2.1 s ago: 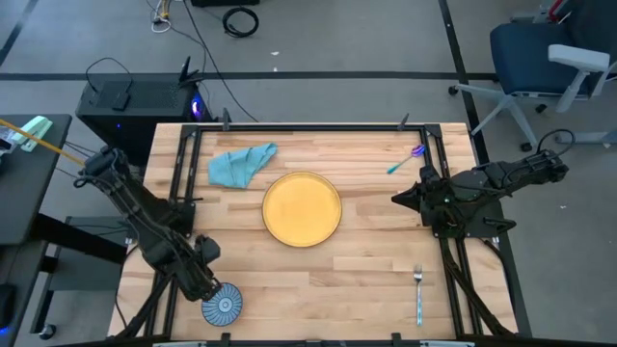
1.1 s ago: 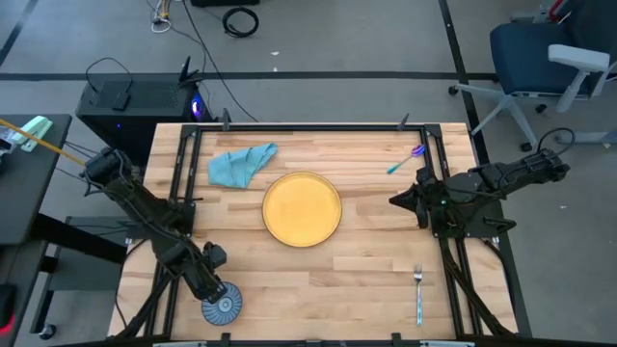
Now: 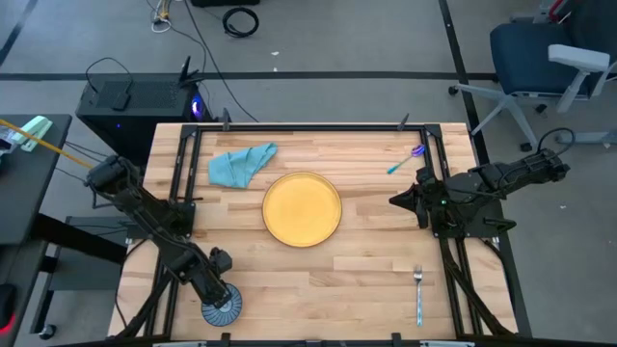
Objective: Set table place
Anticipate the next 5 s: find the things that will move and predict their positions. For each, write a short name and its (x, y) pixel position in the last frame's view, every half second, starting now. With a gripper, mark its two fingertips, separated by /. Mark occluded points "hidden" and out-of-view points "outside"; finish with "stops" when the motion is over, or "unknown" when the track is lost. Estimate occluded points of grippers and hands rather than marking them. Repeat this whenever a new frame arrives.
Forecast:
blue patterned bowl: (222, 305) (224, 304) (229, 308) (238, 266) (249, 195) (275, 163) (304, 185) (304, 196) (301, 200) stops
robot's left gripper: (215, 286)/(220, 293) (218, 290)/(219, 292) (222, 301)/(223, 302) (234, 276)/(235, 276) (238, 188)/(239, 188) (260, 163)/(261, 163) (288, 180)/(289, 181) (289, 193)/(290, 194) (288, 198)/(289, 199) stops

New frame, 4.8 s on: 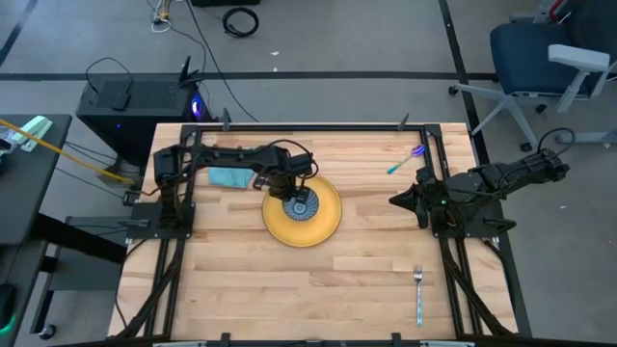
robot's left gripper: (286, 200)/(287, 200) (285, 203)/(286, 203) (289, 205)/(291, 206) (287, 205)/(290, 206) (286, 206)/(291, 207) (287, 204)/(292, 205) (277, 195)/(283, 197) (265, 209)/(269, 211) (228, 245)/(231, 249) (206, 243)/(210, 247) (204, 241)/(207, 245)

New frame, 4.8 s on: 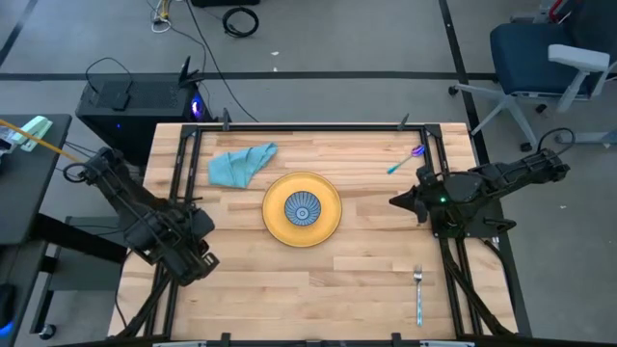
fork with light blue handle: (418, 295) (418, 295) (418, 295) (418, 295) (418, 295) (418, 295) (415, 294) (406, 293) (399, 291) (399, 290) (393, 289)
robot's left gripper: (203, 242)/(206, 246) (204, 241)/(207, 245) (206, 241)/(209, 245) (210, 238)/(213, 242) (212, 237)/(215, 241) (212, 237)/(215, 241) (214, 234)/(217, 238) (215, 235)/(218, 239) (216, 236)/(220, 240) stops
robot's right gripper: (389, 202)/(389, 202) (400, 235)/(400, 235) (418, 272)/(418, 272) (435, 279)/(436, 279) (434, 287)/(435, 287) (433, 289)/(434, 289) (428, 285)/(429, 284) (418, 283)/(419, 283) (418, 288)/(419, 287) (413, 301)/(413, 301) (397, 302)/(397, 301)

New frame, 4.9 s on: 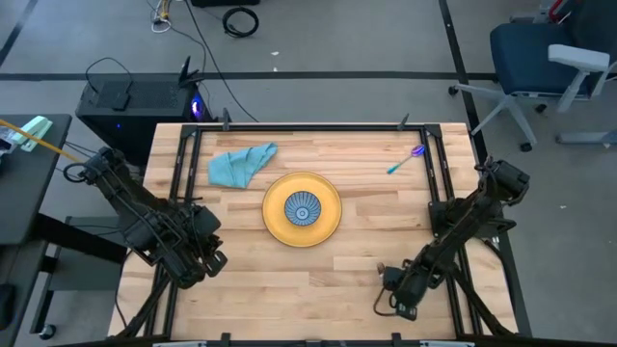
fork with light blue handle: (395, 289) (383, 288) (370, 288) (364, 286) stops
robot's left gripper: (219, 239)/(222, 243) (219, 239)/(222, 243) (219, 239)/(222, 243) (220, 239)/(223, 243) (254, 247)/(256, 252) (307, 260)/(308, 265) (335, 269)/(335, 274) (349, 275)/(350, 280) (362, 280)/(364, 285) (352, 289)/(354, 295) (344, 292)/(346, 297)
robot's right gripper: (400, 302)/(400, 302) (380, 302)/(380, 302) (361, 294)/(361, 293) (367, 293)/(367, 293) (379, 289)/(379, 288) (383, 284)/(383, 284) (405, 267)/(406, 266) (399, 219)/(399, 219) (402, 206)/(403, 205) stops

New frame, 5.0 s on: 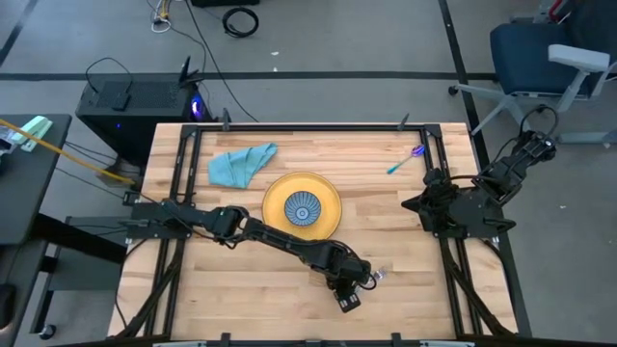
fork with light blue handle: (364, 286) (366, 287) (367, 288) (366, 287) (352, 278) (338, 280) (336, 282) (340, 275) stops
robot's left gripper: (344, 292)/(346, 297) (353, 297)/(355, 301) (347, 296)/(349, 301) (344, 292)/(346, 296) (328, 286)/(330, 289) (316, 292)/(319, 295) (319, 293)/(320, 295) (324, 284)/(324, 285) (321, 282)/(322, 283) (335, 282)/(337, 284) (342, 262)/(346, 268)

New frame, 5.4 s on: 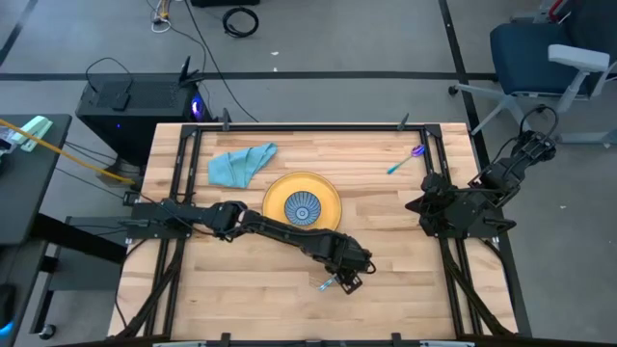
fork with light blue handle: (341, 272) (341, 272) (341, 271) (332, 259) (310, 228) (288, 198) (261, 172) (233, 166) (248, 197) (247, 204) (246, 211)
robot's left gripper: (339, 266)/(345, 275) (338, 272)/(345, 281) (336, 271)/(337, 273) (346, 274)/(346, 274) (357, 260)/(357, 260) (291, 205)/(292, 205) (263, 166)/(263, 167) (228, 167)/(229, 167) (252, 199)/(252, 198) (251, 208)/(251, 208) (248, 211)/(249, 211)

